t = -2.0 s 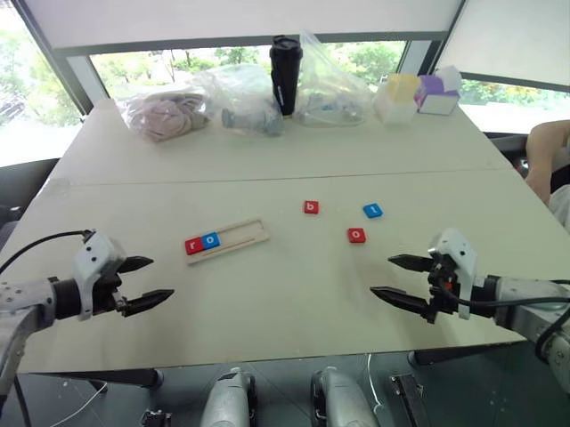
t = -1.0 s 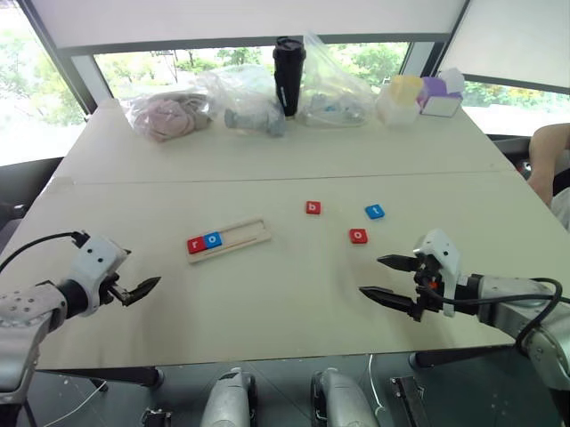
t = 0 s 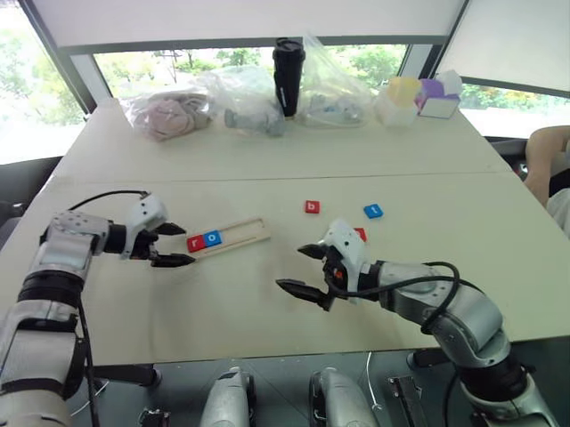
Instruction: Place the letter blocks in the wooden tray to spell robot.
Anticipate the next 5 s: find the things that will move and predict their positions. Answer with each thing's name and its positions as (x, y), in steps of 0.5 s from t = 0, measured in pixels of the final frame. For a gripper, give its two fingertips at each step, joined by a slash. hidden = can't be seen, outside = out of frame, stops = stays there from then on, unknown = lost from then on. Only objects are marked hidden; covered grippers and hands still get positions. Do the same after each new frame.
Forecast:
wooden tray: (229, 241) (234, 240) (248, 250) (267, 258) (284, 251) (282, 253) (275, 253) (272, 253) (268, 253) stops
red letter r block: (195, 244) (202, 243) (216, 250) (235, 254) (252, 246) (250, 247) (243, 247) (240, 247) (236, 248) stops
blue letter o block: (212, 238) (218, 238) (232, 248) (251, 254) (268, 247) (266, 248) (259, 248) (256, 247) (252, 248) stops
blue letter t block: (373, 211) (378, 213) (379, 213) (381, 214) (385, 215) (382, 215) (376, 213) (372, 212) hidden (364, 209) (364, 209)
left gripper: (187, 232)/(196, 260) (201, 232)/(209, 258) (218, 238)/(221, 267) (238, 241)/(237, 272) (254, 233)/(254, 264) (252, 232)/(250, 267) (239, 229)/(241, 263) (219, 218)/(234, 251) (198, 227)/(218, 259) (188, 225)/(209, 257) (193, 227)/(214, 259)
right gripper: (297, 250)/(275, 281) (314, 237)/(291, 266) (338, 242)/(316, 275) (359, 251)/(338, 285) (367, 257)/(344, 291) (364, 257)/(342, 290) (367, 244)/(342, 271) (365, 212)/(335, 224) (330, 195)/(298, 198) (314, 198)/(287, 202) (311, 200)/(290, 205)

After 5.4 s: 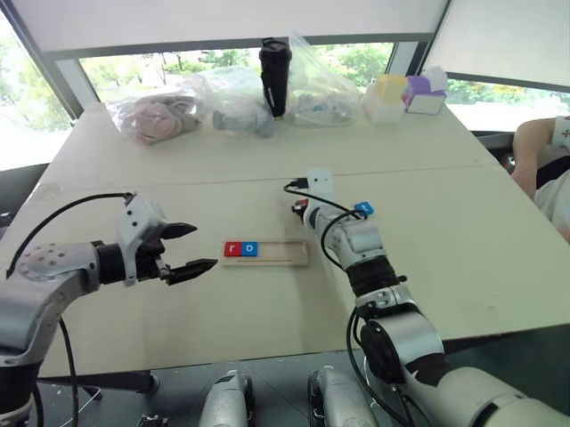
red letter b block: (302, 206) (335, 221) (348, 255) (352, 264) (355, 266) (354, 265) (353, 265) (351, 266) (313, 224) (281, 226) (268, 244)
left gripper: (198, 229)/(218, 261) (205, 233)/(222, 266) (210, 237)/(223, 275) (214, 240)/(226, 279) (212, 246)/(221, 284) (216, 248)/(221, 289) (219, 249)/(223, 292) (222, 252)/(226, 294) (214, 243)/(220, 284) (205, 241)/(214, 281) (203, 244)/(214, 282)
right gripper: (309, 202)/(292, 207) (343, 218)/(324, 222) (358, 251)/(338, 254) (365, 259)/(333, 260) (391, 250)/(361, 273) (384, 260)/(365, 292) (366, 263)/(355, 293) (348, 256)/(342, 279) (312, 214)/(306, 234) (280, 216)/(275, 235) (266, 235)/(263, 254)

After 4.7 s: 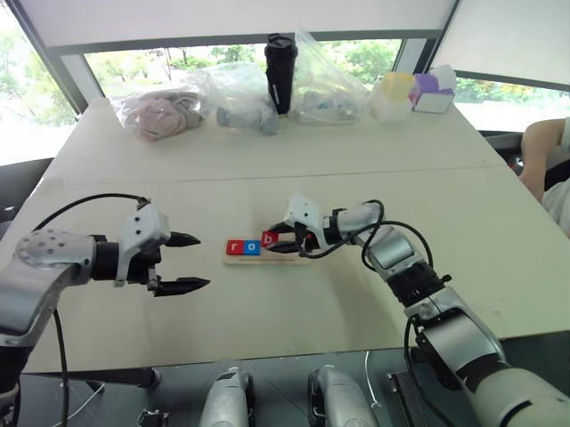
red letter b block: (270, 238) (267, 248) (268, 244) (268, 246) (268, 251) stops
left gripper: (201, 242)/(211, 281) (204, 245)/(216, 283) (206, 243)/(218, 281) (207, 240)/(221, 276) (206, 239)/(220, 275) (205, 239)/(220, 275) (205, 238)/(219, 274) (209, 235)/(222, 271) (221, 226)/(233, 265) (224, 230)/(235, 269) (223, 231)/(234, 270)
right gripper: (268, 230)/(265, 248) (265, 238)/(263, 257) (266, 227)/(262, 261) (266, 237)/(263, 273) (264, 242)/(263, 267) (262, 244)/(261, 261) (261, 241)/(260, 261) (283, 219)/(278, 252) (372, 188)/(344, 201) (376, 229)/(345, 231) (365, 230)/(337, 233)

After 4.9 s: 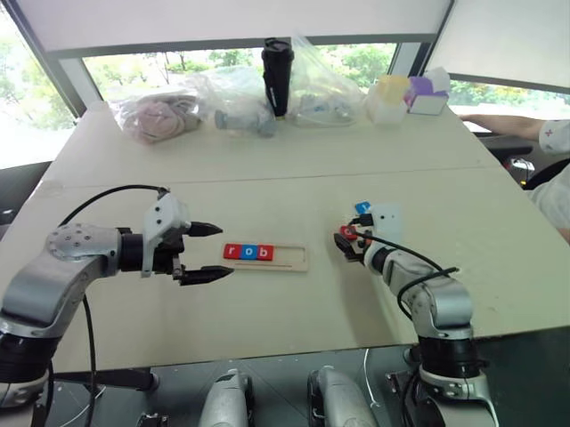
red letter o block: (348, 232) (354, 232) (350, 255) (355, 269) (359, 273) (355, 272) (355, 273) (351, 273) (340, 258) (330, 244) (292, 248)
left gripper: (224, 231)/(234, 270) (223, 232)/(234, 270) (223, 235)/(234, 272) (220, 239)/(228, 278) (219, 241)/(227, 280) (219, 241)/(226, 280) (213, 245)/(221, 283) (211, 244)/(220, 283) (213, 243)/(222, 281) (215, 242)/(224, 280) (218, 243)/(228, 283)
right gripper: (366, 231)/(335, 234) (362, 226)/(345, 228) (361, 252)/(342, 259) (364, 264)/(346, 270) (370, 262)/(342, 290) (397, 251)/(382, 286) (369, 250)/(361, 283) (353, 262)/(352, 283) (344, 248)/(342, 269) (336, 235)/(332, 254) (297, 240)/(293, 258)

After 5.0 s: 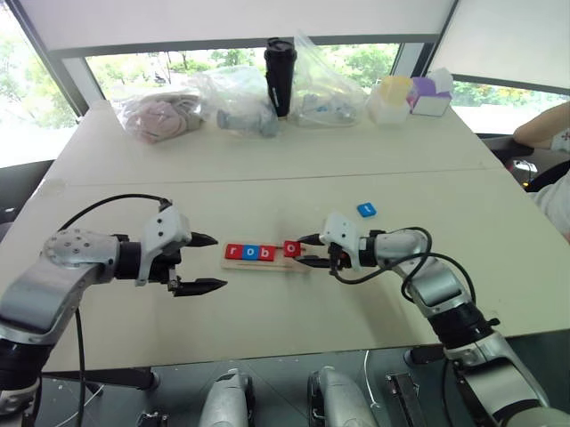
red letter r block: (234, 252) (234, 252) (236, 249) (240, 245) (242, 243) (242, 243) (241, 243) (241, 243) (241, 243) (241, 243) (246, 241)
red letter o block: (292, 248) (285, 249) (285, 250) (288, 252) (290, 253) (290, 253) (288, 254) (288, 255) (288, 257) (286, 258) (286, 265)
right gripper: (297, 240)/(293, 258) (291, 240)/(288, 259) (292, 235)/(289, 260) (297, 228)/(294, 262) (298, 229)/(295, 267) (291, 237)/(287, 271) (291, 244)/(287, 263) (292, 246)/(285, 265) (293, 249)/(284, 267) (292, 251)/(283, 269) (291, 243)/(279, 275)

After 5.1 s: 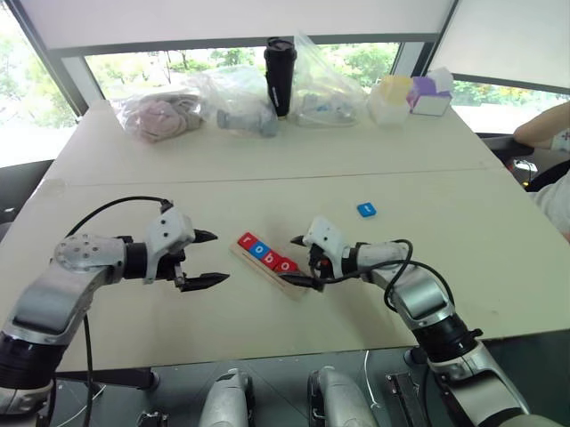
blue letter t block: (366, 210) (367, 210) (366, 210) hidden hidden (367, 210) (371, 211) (377, 230) (374, 249) (367, 258) (361, 266)
right gripper: (290, 241)/(278, 276) (309, 220)/(293, 253) (314, 230)/(299, 264) (334, 214)/(317, 247) (354, 209)/(333, 230) (374, 203)/(349, 213) (378, 206)/(358, 210) (384, 226)/(363, 228) (387, 238)/(365, 246) (390, 238)/(365, 258) (392, 238)/(366, 267)

